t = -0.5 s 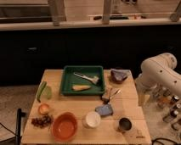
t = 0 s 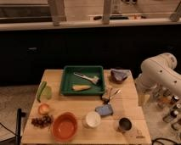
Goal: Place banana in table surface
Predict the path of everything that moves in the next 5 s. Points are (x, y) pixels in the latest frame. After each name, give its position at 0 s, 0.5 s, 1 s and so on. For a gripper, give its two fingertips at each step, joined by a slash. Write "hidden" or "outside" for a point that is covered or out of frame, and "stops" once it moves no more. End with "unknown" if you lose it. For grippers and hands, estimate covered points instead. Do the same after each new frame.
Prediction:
robot's right gripper: (141, 105)/(136, 85) (141, 105)/(136, 85) (141, 105)/(136, 85) (135, 102)/(129, 82) (129, 98)/(124, 79) (123, 95)/(118, 75) (120, 91)/(115, 72) (118, 87)/(113, 69) (116, 85)/(111, 67) (114, 83)/(110, 65) (111, 82)/(108, 63)

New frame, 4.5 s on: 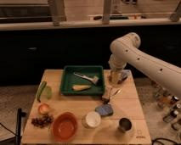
robot's right gripper: (114, 83)/(110, 65) (111, 82)/(108, 63) (109, 81)/(106, 62) (105, 81)/(102, 63) (101, 81)/(98, 63) (98, 82)/(95, 64) (96, 82)/(93, 66) (94, 83)/(91, 67) (93, 84)/(90, 68) (91, 84)/(88, 69) (90, 85)/(87, 70)

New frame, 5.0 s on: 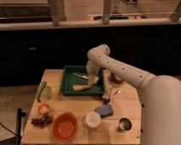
robot's right gripper: (90, 85)/(87, 70) (90, 86)/(88, 71) (90, 86)/(89, 72) (90, 87)/(89, 72) (90, 87)/(89, 73) (90, 87)/(89, 73) (89, 88)/(89, 74) stops

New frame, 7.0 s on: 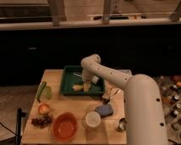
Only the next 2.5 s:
pale yellow banana: (81, 88) (81, 87) (82, 88) (82, 86) (81, 83) (80, 83)
robot's right gripper: (85, 94)/(83, 80) (85, 92)/(83, 85) (84, 88)/(84, 87) (85, 86)/(84, 85) (85, 83)/(84, 82) (84, 82)/(83, 82)

